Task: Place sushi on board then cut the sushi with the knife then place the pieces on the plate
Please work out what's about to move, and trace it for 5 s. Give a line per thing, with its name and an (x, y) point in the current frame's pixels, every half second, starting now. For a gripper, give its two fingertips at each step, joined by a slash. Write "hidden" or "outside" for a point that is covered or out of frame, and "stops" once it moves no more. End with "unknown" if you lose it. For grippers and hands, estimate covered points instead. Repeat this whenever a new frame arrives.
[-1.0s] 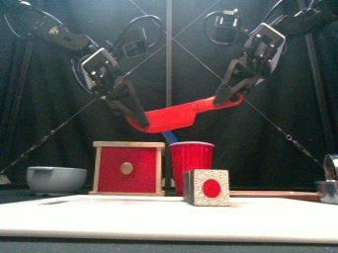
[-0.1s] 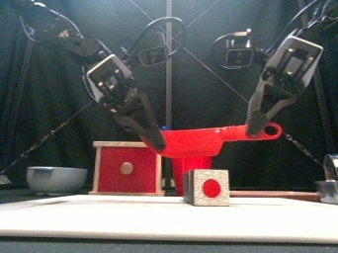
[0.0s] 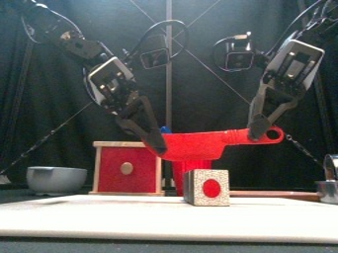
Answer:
red plastic knife: (209, 144) (211, 152) (211, 159) (214, 171) (215, 178) (213, 161) (211, 144) (215, 149) (217, 159) (219, 175) (222, 181)
left gripper: (164, 154)/(161, 154) (165, 160)/(162, 161) (165, 168)/(163, 169) (165, 180)/(163, 180) (165, 186)/(162, 186) (164, 170)/(162, 170) (163, 154)/(161, 154) (165, 158)/(163, 159) (166, 170)/(163, 171) (165, 186)/(162, 187) (163, 192)/(161, 193)
right gripper: (253, 139)/(252, 137) (255, 149)/(253, 147) (254, 156)/(252, 154) (257, 171)/(255, 169) (259, 179)/(257, 176) (258, 161)/(256, 158) (257, 143)/(255, 140) (262, 144)/(260, 142) (264, 155)/(262, 153) (267, 172)/(265, 170) (272, 179)/(269, 177)

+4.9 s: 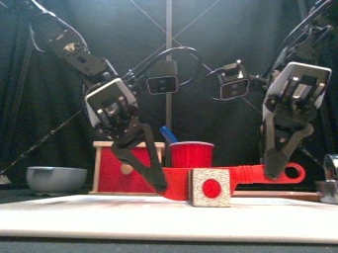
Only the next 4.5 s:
red plastic knife: (221, 181) (226, 182) (221, 149) (223, 139) (225, 144) (226, 145) (227, 148) (229, 163) (231, 172) (232, 144)
wooden toy sushi roll: (208, 187) (211, 188) (212, 188) (212, 188) (212, 188) (212, 188) (212, 188) (212, 188) (216, 188) (218, 189)
left gripper: (164, 192)/(161, 192) (162, 193)/(160, 194) (158, 158)/(156, 159) (157, 150)/(154, 151) (158, 155)/(156, 156) (158, 157)/(156, 158) (160, 158)/(157, 160) (158, 174)/(155, 175) (154, 185)/(152, 186) (157, 154)/(155, 156)
right gripper: (271, 179)/(268, 176) (278, 180)/(275, 178) (275, 147)/(272, 145) (281, 135)/(277, 134) (284, 139)/(280, 137) (284, 140)/(280, 138) (285, 144)/(281, 142) (289, 162)/(285, 160) (299, 170)/(295, 168) (295, 142)/(291, 140)

